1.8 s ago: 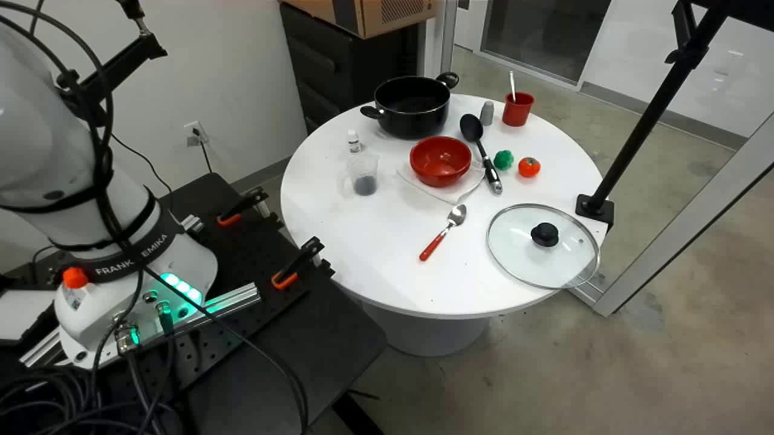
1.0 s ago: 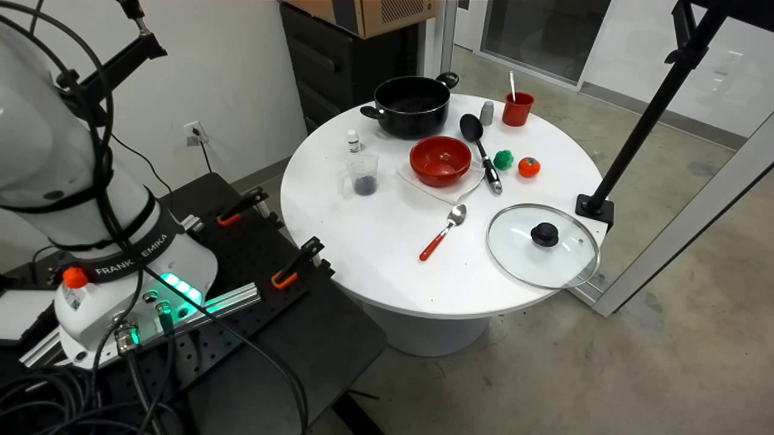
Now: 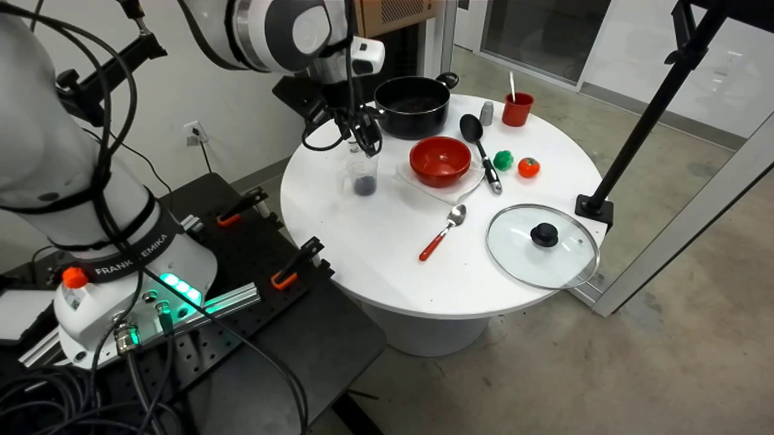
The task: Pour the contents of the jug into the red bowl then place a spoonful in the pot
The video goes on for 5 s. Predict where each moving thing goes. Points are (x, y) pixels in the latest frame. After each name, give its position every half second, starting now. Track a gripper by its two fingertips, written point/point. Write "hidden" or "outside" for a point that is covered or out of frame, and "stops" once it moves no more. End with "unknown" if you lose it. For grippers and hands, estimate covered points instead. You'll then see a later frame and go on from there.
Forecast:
gripper: (372, 155)/(349, 138) (349, 175)/(329, 158) (346, 171)/(325, 157) (356, 185)/(337, 172) (352, 186)/(340, 178) (347, 182)/(345, 180) (351, 184)/(347, 180) (358, 187)/(343, 175) (356, 194)/(338, 178) (346, 199)/(332, 187) (336, 196)/(332, 192)

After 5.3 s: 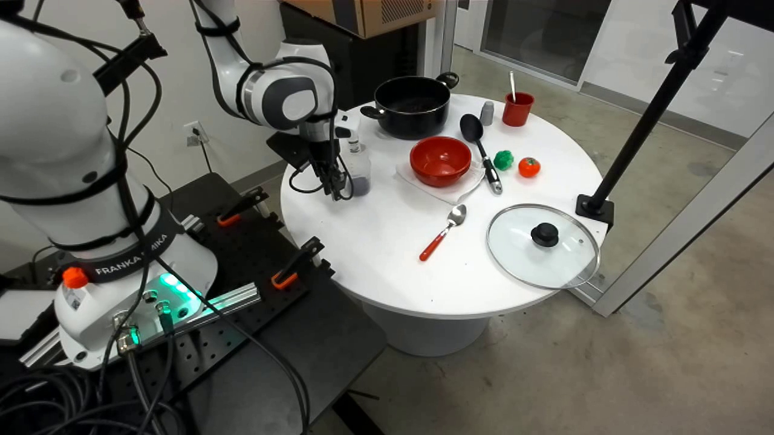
clear plastic measuring jug: (356, 175) (356, 175) (356, 175) (356, 175) (356, 175) (356, 175) (356, 175) (356, 175) (360, 172) (369, 165) (387, 139)
dark beans: (359, 186) (359, 186) (359, 186) (359, 186) (359, 186) (359, 186) (359, 186) (360, 186) (363, 184) (372, 178) (387, 152)
gripper: (337, 199)/(330, 193) (350, 200)/(328, 189) (354, 190)/(329, 180) (349, 188)/(334, 182) (346, 184)/(339, 182) (350, 186)/(334, 180) (354, 186)/(327, 177) (355, 183)/(334, 177) (353, 182)/(345, 180) (359, 176)/(352, 173) (369, 145)/(363, 140)

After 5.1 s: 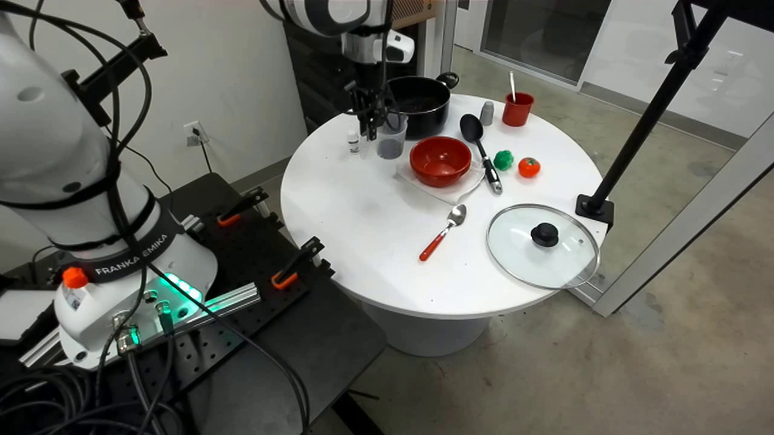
clear plastic measuring jug: (389, 135) (411, 123) (426, 120) (430, 128) (425, 136) (421, 131) (420, 122) (416, 117) (412, 113) (418, 103) (423, 102)
dark beans: (389, 149) (408, 137) (419, 133) (421, 138) (415, 145) (412, 139) (410, 130) (406, 126) (402, 122) (411, 115) hidden
gripper: (373, 140)/(367, 135) (406, 109)/(402, 103) (407, 112)/(405, 106) (418, 119)/(418, 112) (414, 125)/(415, 119) (406, 125)/(408, 118) (412, 106)/(416, 100) (411, 105)/(415, 99) (412, 98)/(416, 94) (422, 85)/(427, 81) (428, 82)/(433, 79)

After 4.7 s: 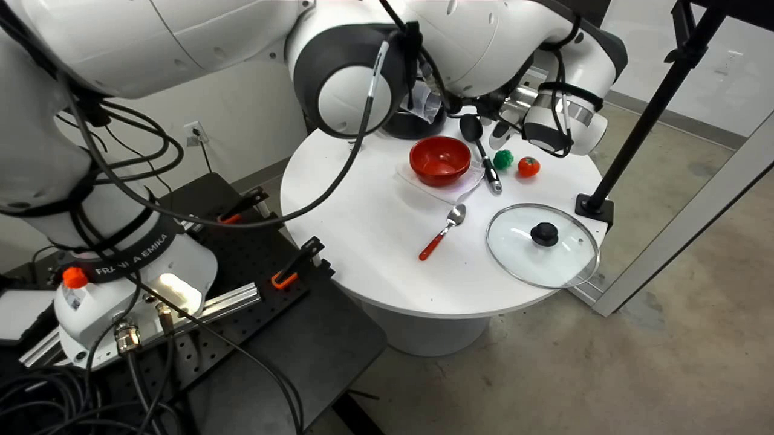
clear plastic measuring jug: (421, 99) (425, 105) (424, 103) (426, 108) (426, 110) (427, 113) (427, 115) (427, 117) stops
dark beans: (417, 112) hidden hidden (440, 138) (441, 143) (441, 147) (440, 153) (440, 158) (439, 163) stops
gripper: (426, 83)/(432, 79) (428, 79)/(433, 76) (431, 74)/(436, 72) (431, 78)/(436, 78) (432, 78)/(437, 77) (434, 77)/(439, 77) (434, 77)/(439, 77) (442, 73)/(446, 74) stops

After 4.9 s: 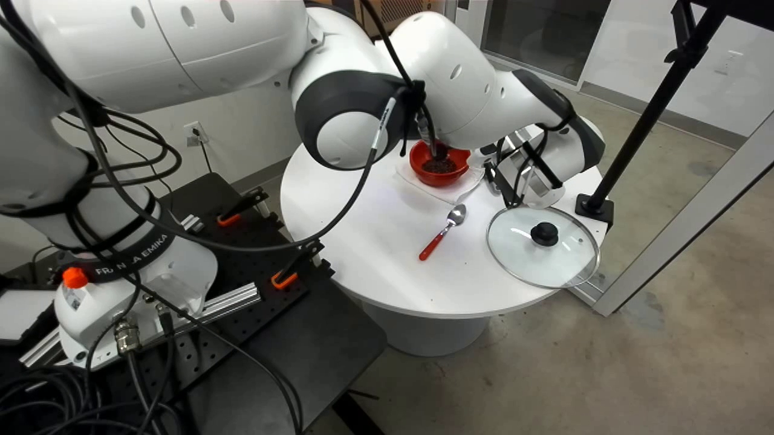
clear plastic measuring jug: (426, 123) (423, 115) (421, 107) (405, 114) (389, 136) (392, 163) (398, 179) (393, 182) (374, 175) (354, 170) (361, 167)
gripper: (445, 71)/(449, 72) (447, 68)/(451, 69) (443, 69)/(448, 70) (409, 90)/(412, 90) (393, 116)/(396, 114) (389, 145)/(389, 142) (388, 163)/(386, 159) (381, 172)/(377, 168) (362, 167)/(357, 162) (335, 169)/(329, 164) (333, 176)/(327, 171)

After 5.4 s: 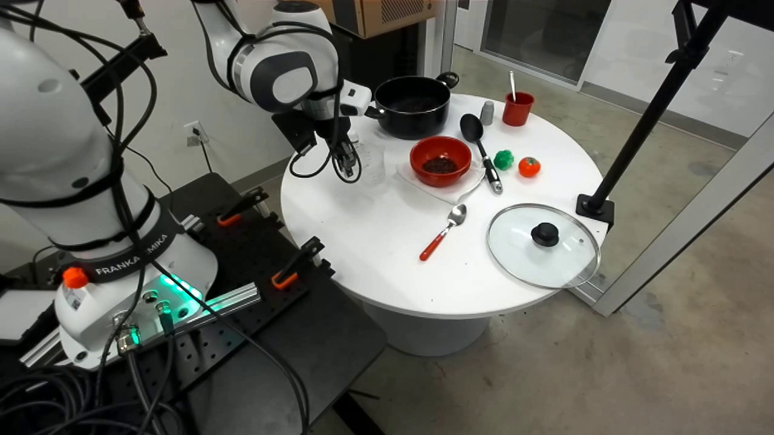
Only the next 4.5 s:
clear plastic measuring jug: (366, 166) (380, 181) (387, 186) (389, 186) (389, 186) (389, 186) (389, 186) (389, 186) hidden hidden
gripper: (350, 175)/(345, 169) (365, 192)/(361, 187) (366, 198)/(357, 186) (367, 197)/(354, 177) (406, 197)/(387, 177) (459, 188)/(431, 172) (474, 213)/(442, 194) (480, 214)/(447, 196) (475, 240)/(440, 224) (455, 250)/(420, 237)

